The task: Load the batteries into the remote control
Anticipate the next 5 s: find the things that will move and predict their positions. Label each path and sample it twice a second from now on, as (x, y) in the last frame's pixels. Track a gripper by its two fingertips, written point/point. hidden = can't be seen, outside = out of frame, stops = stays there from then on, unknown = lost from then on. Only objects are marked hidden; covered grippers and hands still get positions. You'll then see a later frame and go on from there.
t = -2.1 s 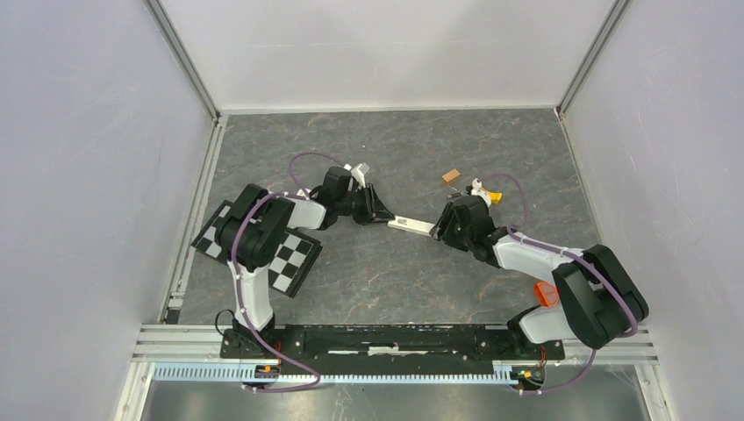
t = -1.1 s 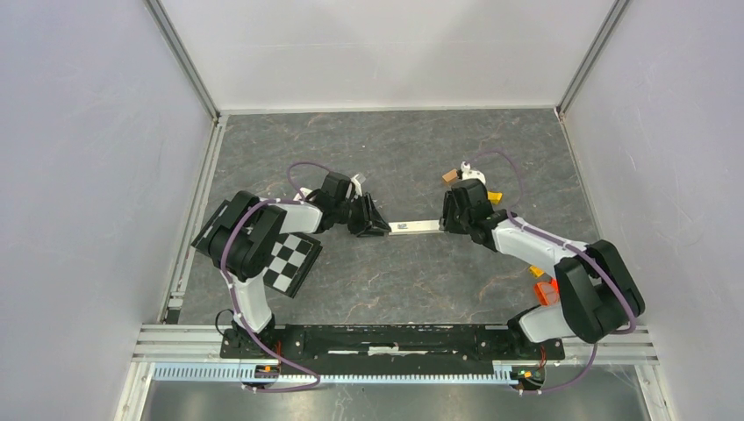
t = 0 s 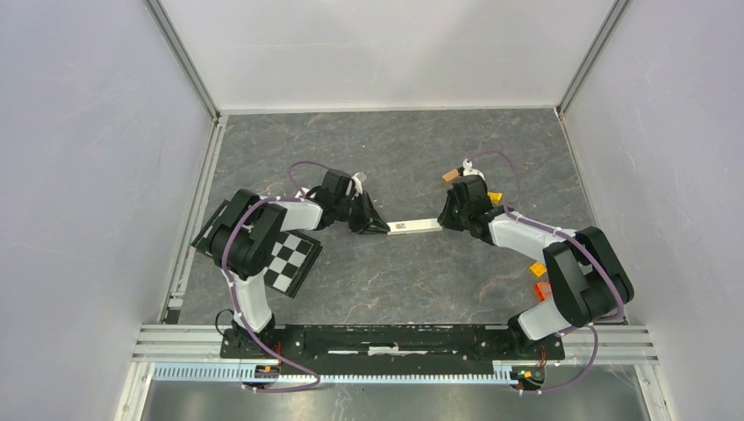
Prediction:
slim white remote control: (414, 226) (414, 225) (415, 224) (415, 224) (415, 221) (414, 202) (402, 172) stops
beige remote control: hidden hidden hidden (298, 208) (298, 208) (298, 208) (298, 208) (299, 209) (308, 210) (322, 211) (347, 215)
robot's left gripper: (388, 230)/(389, 230) (388, 230)/(388, 230) (356, 217)/(378, 206) (329, 197)/(355, 187) (323, 200)/(349, 190) (302, 198)/(329, 187) (295, 193)/(321, 179) (281, 199)/(305, 182) (301, 210)/(327, 199) (311, 217)/(327, 213) (368, 216)/(380, 213)
robot's right gripper: (438, 220)/(440, 221) (438, 218)/(439, 218) (419, 206)/(442, 196) (407, 230)/(416, 209) (411, 226)/(417, 212) (411, 198)/(416, 194) (399, 167)/(408, 164) (401, 167)/(425, 159) (405, 176)/(430, 169) (409, 186)/(434, 180) (400, 203)/(419, 194)

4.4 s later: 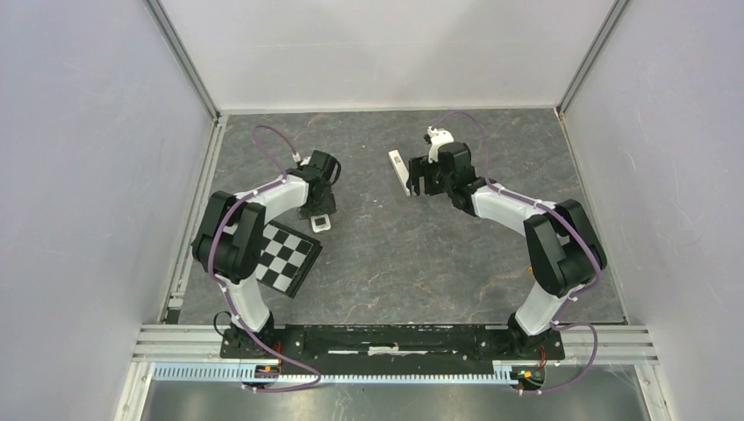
beige remote control: (319, 210) (344, 214) (369, 218) (376, 232) (375, 242) (376, 242) (376, 240) (372, 233) (381, 211) (390, 187) (394, 175)
robot's left gripper: (310, 217)/(326, 213) (361, 217)/(374, 213) (380, 221)/(385, 221) (379, 240)/(380, 241) (375, 247)/(377, 251) (377, 245)/(379, 249) (376, 243)/(379, 246) (375, 227)/(383, 235) (354, 188)/(374, 196) (353, 185)/(371, 182) (363, 182)/(371, 178)
robot's right gripper: (409, 183)/(434, 177) (402, 201)/(422, 193) (398, 214)/(406, 186) (393, 222)/(388, 187) (390, 242)/(374, 217) (390, 243)/(379, 221) (383, 239)/(377, 225) (380, 234)/(376, 225) (395, 191)/(398, 184) (407, 175)/(412, 173) (399, 178)/(402, 176)

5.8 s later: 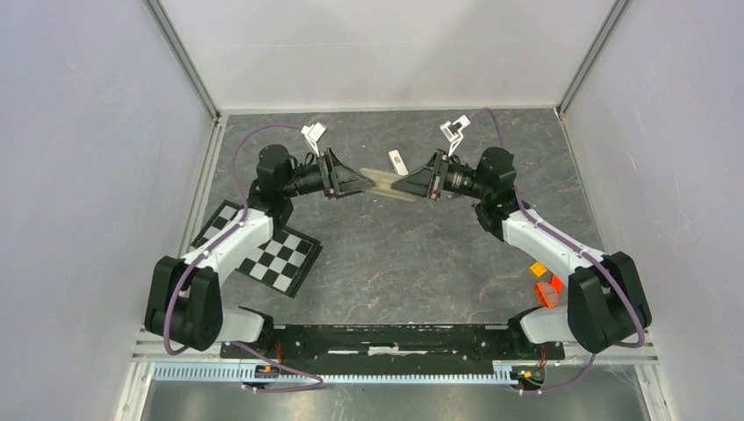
beige remote control: (388, 184) (392, 189) (393, 206) (392, 220) (392, 227) (392, 228) (392, 228) (391, 227) (391, 226) (387, 225) (375, 220)
small beige battery cover: (403, 190) (407, 194) (406, 212) (404, 226) (404, 233) (403, 234) (403, 234) (403, 231) (402, 227) (408, 224) (416, 222)
robot's left gripper: (370, 186)/(374, 183) (379, 186)/(380, 185) (378, 202)/(381, 199) (383, 223)/(387, 220) (383, 226)/(387, 223) (383, 226)/(387, 223) (383, 226)/(387, 223) (383, 226)/(387, 223) (382, 224)/(386, 221) (379, 223)/(384, 220) (359, 214)/(365, 213)
robot's right gripper: (393, 185)/(394, 183) (395, 186)/(397, 185) (425, 177)/(443, 174) (424, 218)/(436, 218) (410, 227)/(417, 228) (407, 226)/(413, 228) (406, 227)/(412, 228) (405, 226)/(409, 229) (407, 224)/(410, 226) (416, 213)/(420, 215) (416, 215)/(431, 218)

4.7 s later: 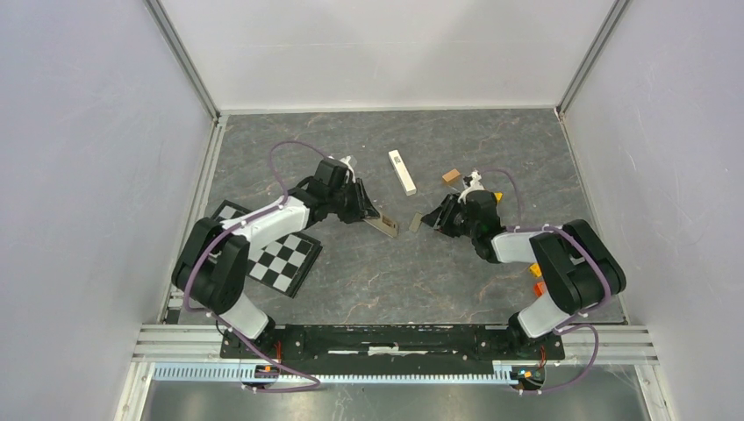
beige remote control: (379, 220) (372, 221) (368, 219) (368, 214) (370, 207) (375, 198) (377, 199) (372, 201) (370, 204) stops
robot's left gripper: (371, 217)/(376, 215) (364, 219)/(370, 220) (360, 211)/(363, 217) (363, 217)/(365, 223) (368, 196)/(378, 210) (373, 181)/(379, 187) (376, 178)/(378, 180) (370, 181)/(373, 182) (370, 185)/(373, 187) stops
robot's right gripper: (423, 218)/(429, 221) (404, 211)/(417, 204) (379, 231)/(378, 207) (368, 234)/(367, 229) (366, 221)/(366, 217) (368, 209)/(368, 205) (371, 210)/(371, 203) (409, 181)/(421, 173) (450, 193)/(467, 195) (459, 199)/(474, 200) (450, 190)/(462, 184)

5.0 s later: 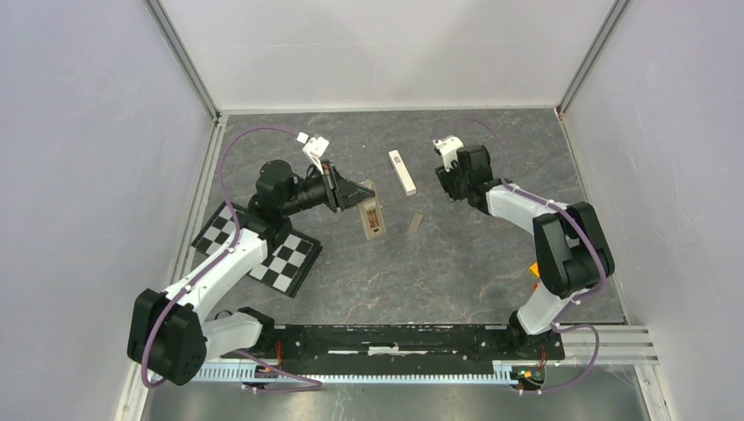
small dark battery: hidden hidden hidden hidden hidden hidden (402, 198) (392, 206) (385, 210) stops
robot's right gripper: (449, 189)/(461, 182) (444, 194)/(450, 183) (449, 197)/(452, 189) (454, 194)/(457, 188) (458, 191)/(458, 191) (445, 174)/(445, 174) (406, 193)/(406, 193) (392, 201)/(392, 201) (386, 207)/(386, 207) stops

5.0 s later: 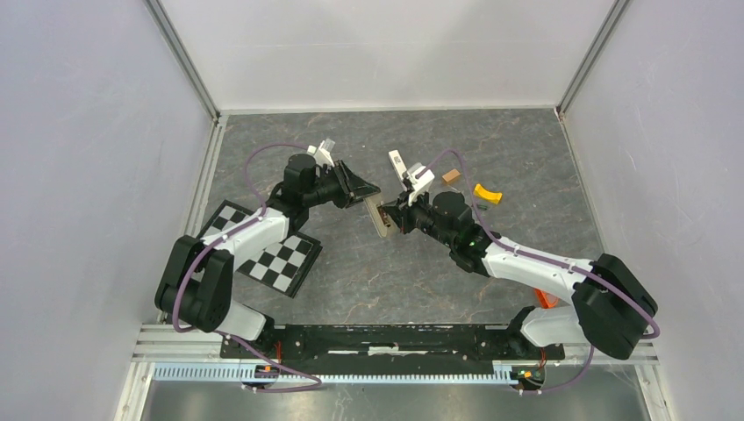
beige remote control: (378, 212) (378, 211) (377, 208) (378, 204) (379, 203) (380, 202) (380, 201) (379, 200) (375, 200) (369, 200) (363, 200)
small dark battery: (382, 215) (382, 215) (382, 212) (384, 207) (384, 206) (385, 205) (385, 205) (385, 206) (381, 205) (374, 204) (367, 204)
robot's left gripper: (376, 193)/(379, 190) (377, 192)/(380, 189) (375, 190)/(378, 187) (375, 184)/(378, 182) (376, 181)/(378, 178) (377, 181)/(380, 179) (378, 181)/(381, 179) (378, 181)/(380, 179) (377, 180)/(379, 178) (364, 179)/(367, 177) (358, 181)/(361, 179)
robot's right gripper: (384, 205)/(384, 205) (383, 211)/(386, 208) (385, 201)/(410, 200) (391, 200)/(405, 216) (383, 199)/(392, 219) (382, 191)/(388, 212) (380, 193)/(384, 211) (381, 196)/(383, 211) (381, 198)/(383, 210) (399, 190)/(409, 202) (465, 203)/(483, 203)

